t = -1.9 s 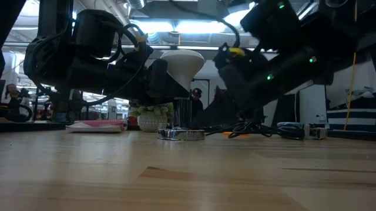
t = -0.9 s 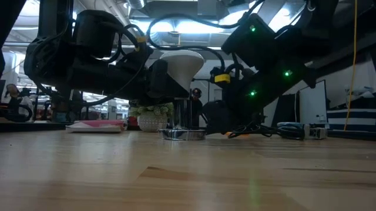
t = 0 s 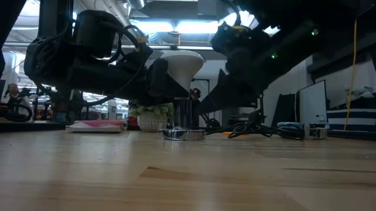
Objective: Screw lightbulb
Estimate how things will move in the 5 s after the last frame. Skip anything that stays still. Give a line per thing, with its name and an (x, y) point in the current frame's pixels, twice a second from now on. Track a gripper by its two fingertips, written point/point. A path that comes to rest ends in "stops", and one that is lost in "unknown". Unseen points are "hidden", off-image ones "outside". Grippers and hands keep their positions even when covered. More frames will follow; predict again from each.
robot's right gripper: (194, 103)/(194, 103) (197, 123)/(197, 123) (207, 127)/(207, 127) (206, 116)/(206, 116) (189, 103)/(189, 103) (193, 125)/(193, 125) (197, 122)/(198, 122) (201, 116)/(201, 116) (199, 105)/(199, 104) (189, 102)/(189, 102) (192, 124)/(192, 124)

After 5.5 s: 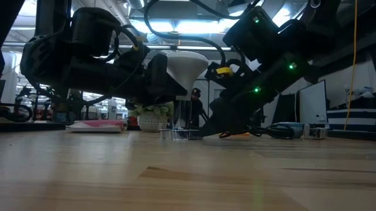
robot's left gripper: (180, 96)/(187, 91) (181, 96)/(187, 91) (179, 97)/(186, 92) (178, 103)/(185, 98) (178, 101)/(185, 97) (176, 102)/(185, 97) (175, 98)/(186, 94) (175, 96)/(187, 91) stops
robot's right gripper: (199, 124)/(199, 124) (200, 123)/(200, 123) (201, 127)/(201, 127) (201, 127)/(201, 127) (201, 127)/(201, 127) (201, 127)/(201, 127) (201, 128)/(202, 128) (202, 128)/(202, 128) (192, 117)/(192, 117) (190, 115)/(191, 115) (190, 124)/(190, 124)

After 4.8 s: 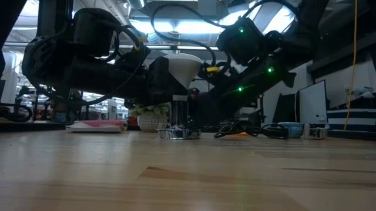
robot's left gripper: (177, 95)/(188, 89) (175, 95)/(187, 89) (173, 94)/(185, 88) (173, 90)/(185, 84) (154, 97)/(165, 91) (135, 97)/(143, 85) (134, 94)/(141, 79) (133, 23)/outside outside (128, 21)/outside (127, 43)/(129, 24)
robot's right gripper: (190, 118)/(190, 118) (190, 126)/(191, 126) (191, 127)/(191, 127) (191, 127)/(191, 127) (191, 128)/(192, 128) (192, 120)/(192, 120) (220, 83)/(220, 83) outside outside outside outside

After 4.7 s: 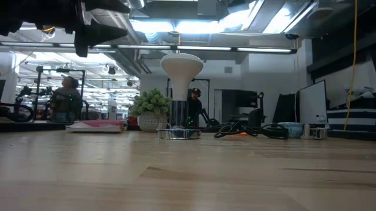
robot's left gripper: (128, 29)/(129, 8) (126, 48)/(129, 29) (131, 61)/(138, 46) (152, 80)/(163, 71) (165, 91)/(178, 87) (163, 87)/(175, 81) (163, 97)/(170, 87) (175, 101)/(181, 89) (174, 104)/(181, 89) (172, 100)/(180, 90) (170, 99)/(179, 91)
robot's right gripper: outside outside/(245, 7) outside/(262, 1) (255, 32)/(255, 43) (246, 77)/(249, 85) (243, 80)/(246, 88) (241, 71)/(243, 80) stops

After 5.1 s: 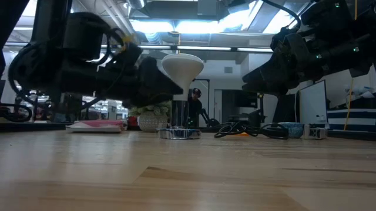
chrome lamp base: (179, 123) (182, 123) (182, 123) (183, 122) (183, 123) stops
black power cord: (249, 130) (249, 130) (249, 130) (249, 130) (249, 130) (249, 130) (247, 130) (256, 132) (278, 137) (313, 144) (320, 146)
robot's left gripper: (173, 95)/(183, 88) (180, 93)/(191, 88) (182, 94)/(192, 88) (184, 93)/(190, 90) (184, 95)/(190, 92) (184, 96)/(190, 93) (189, 95)/(194, 92) (189, 96)/(194, 92) (188, 96)/(194, 92) stops
robot's right gripper: (242, 71)/(243, 80) (242, 71)/(243, 80) (242, 72)/(243, 81) (221, 79)/(225, 83) (210, 92)/(211, 96) (212, 95)/(213, 99) (216, 104)/(218, 105) (236, 125)/(238, 125) (258, 135)/(255, 136) (310, 141)/(297, 147) (327, 134)/(313, 144)

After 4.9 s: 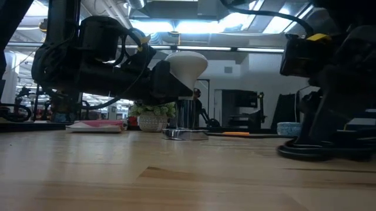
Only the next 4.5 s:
black power cord: (322, 147) (314, 140) (311, 139) (310, 138) (314, 139) (326, 145) (323, 144) (310, 141) stops
robot's right gripper: (327, 137)/(312, 145) (284, 108)/(277, 112) (240, 99)/(242, 97) (234, 134)/(237, 130) (239, 138)/(239, 138) (239, 134)/(239, 134) (212, 106)/(212, 106) (212, 103)/(212, 103) (212, 104)/(213, 105) (213, 110)/(218, 108)

